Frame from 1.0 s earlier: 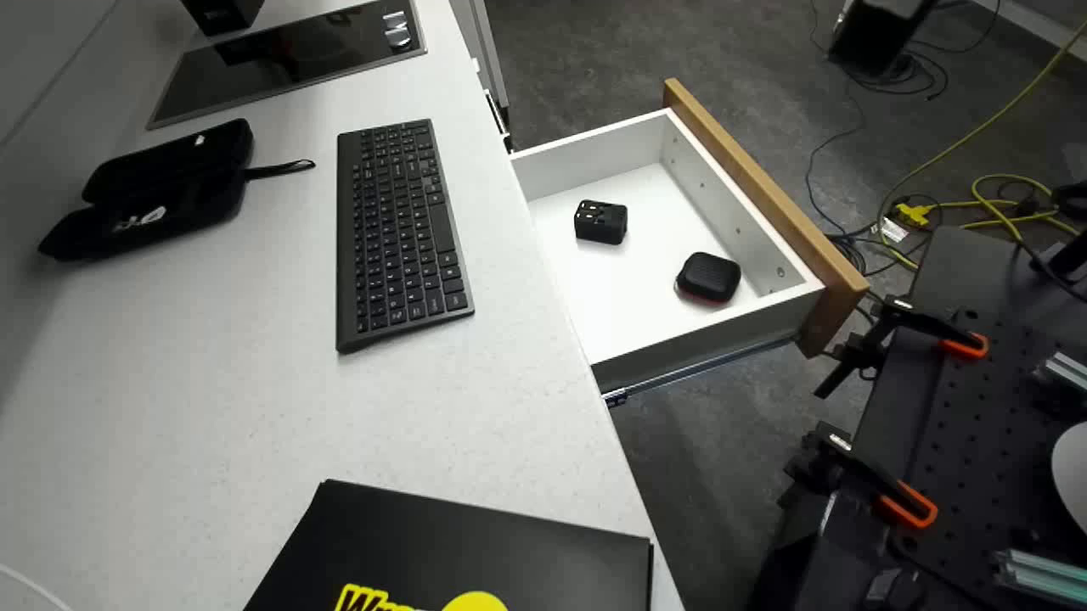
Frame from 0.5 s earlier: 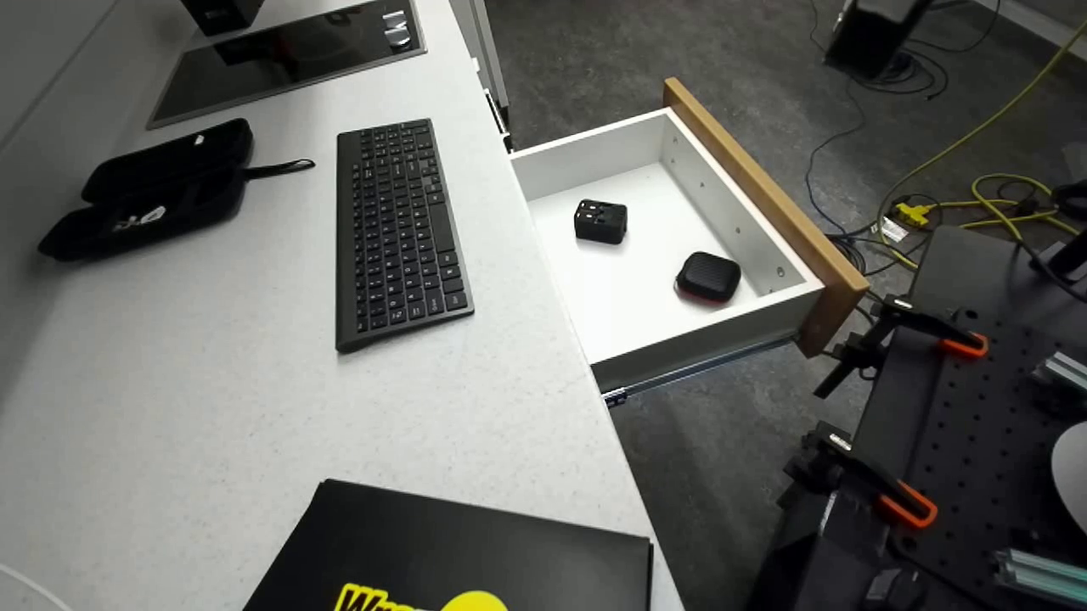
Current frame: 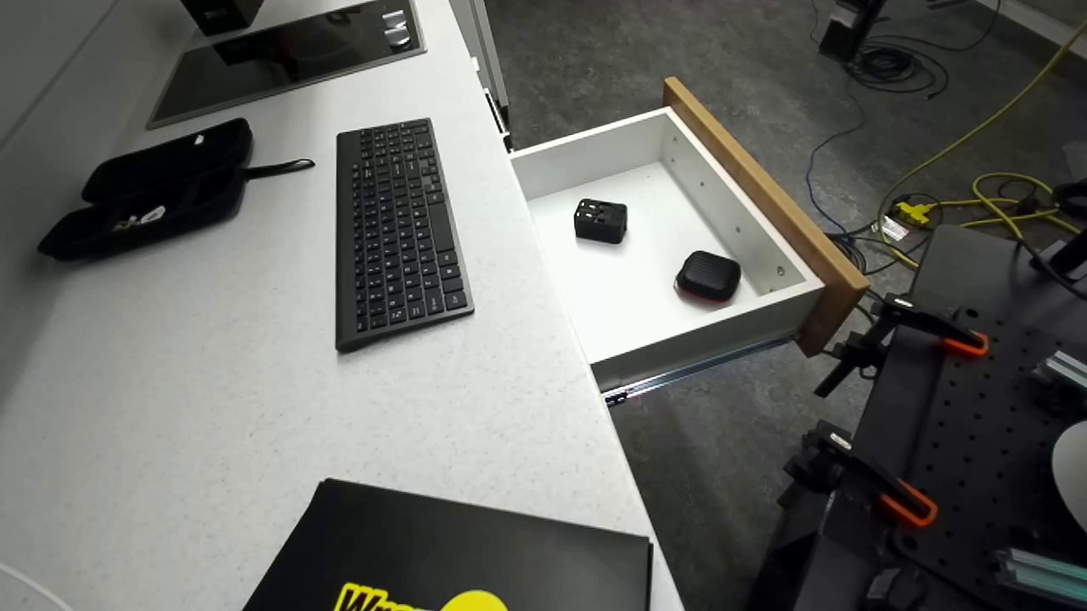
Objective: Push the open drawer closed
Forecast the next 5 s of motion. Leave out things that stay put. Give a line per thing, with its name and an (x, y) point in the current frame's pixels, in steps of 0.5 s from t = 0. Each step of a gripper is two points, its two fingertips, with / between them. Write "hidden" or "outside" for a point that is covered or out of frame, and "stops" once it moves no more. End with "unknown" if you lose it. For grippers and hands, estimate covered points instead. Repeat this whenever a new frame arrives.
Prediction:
white drawer with wooden front: (684, 243) (684, 243) (684, 243) (684, 243) (684, 243) (684, 243) (680, 244) (641, 256) (565, 277) (508, 294) (501, 296)
small black rounded case: (708, 278) (708, 278) (708, 278) (708, 278) (708, 278) (708, 278) (704, 280) (667, 292) (598, 313) (545, 329) (545, 329)
black two-finger gripper: (861, 51)/(939, 10) (850, 73)/(931, 29) (850, 70)/(936, 30) (848, 69)/(937, 32) (805, 106)/(881, 80) (784, 125)/(856, 104) (761, 160)/(830, 141) (711, 194)/(777, 180) (644, 210)/(706, 199) (594, 222)/(654, 212) (589, 224)/(649, 214)

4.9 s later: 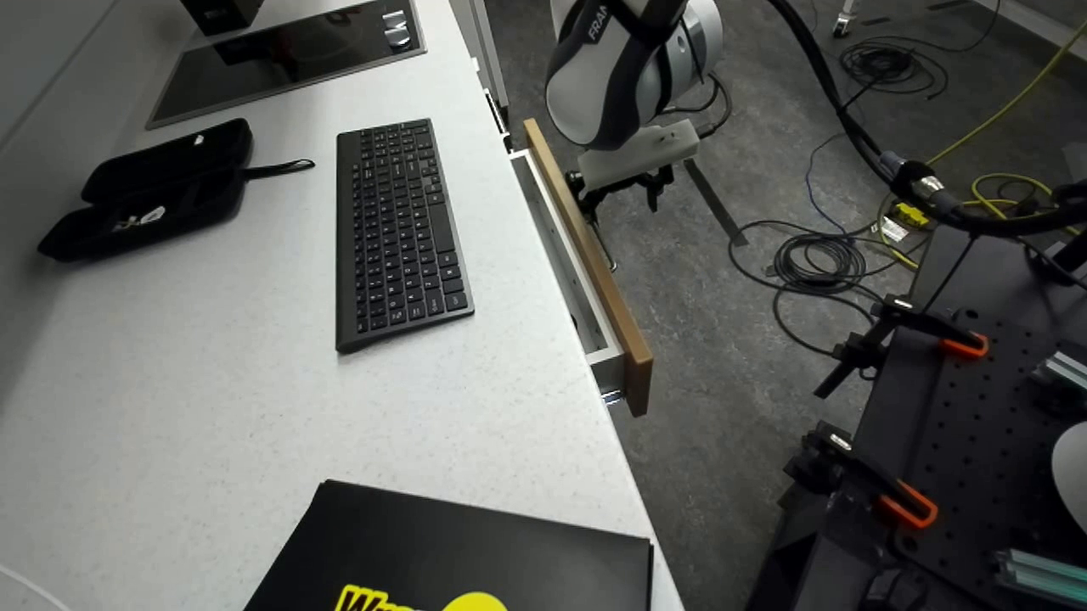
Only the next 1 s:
white drawer with wooden front: (508, 294) (459, 308) hidden
black two-finger gripper: (594, 222)/(654, 212) (556, 233)/(614, 223) (545, 235)/(602, 226)

